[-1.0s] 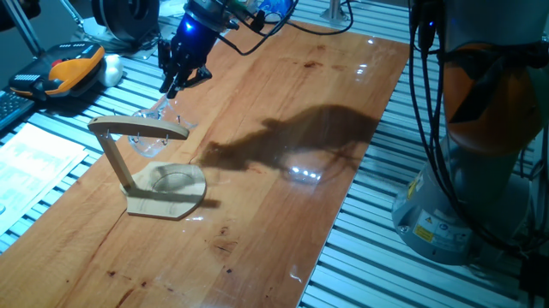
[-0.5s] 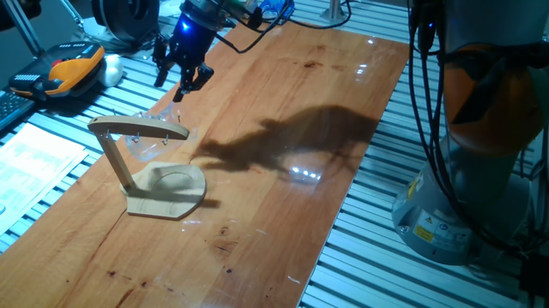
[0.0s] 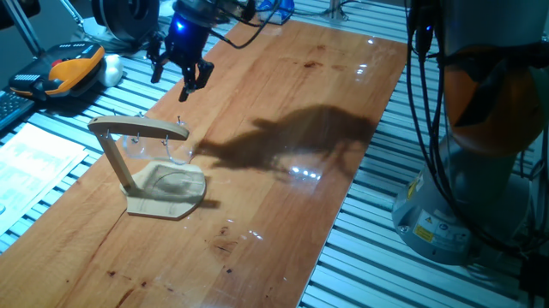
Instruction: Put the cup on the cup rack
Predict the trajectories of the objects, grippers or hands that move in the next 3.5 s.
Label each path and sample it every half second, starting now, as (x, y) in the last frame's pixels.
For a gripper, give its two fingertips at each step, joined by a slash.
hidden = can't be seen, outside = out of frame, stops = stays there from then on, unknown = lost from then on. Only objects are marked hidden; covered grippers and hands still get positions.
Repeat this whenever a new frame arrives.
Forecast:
gripper: (156, 82)/(181, 98) (160, 89)/(178, 95) (169, 92)/(172, 92) (173, 90)/(173, 90) (176, 89)/(176, 89) (179, 87)/(179, 87) (182, 85)/(182, 85) (184, 83)/(184, 83)

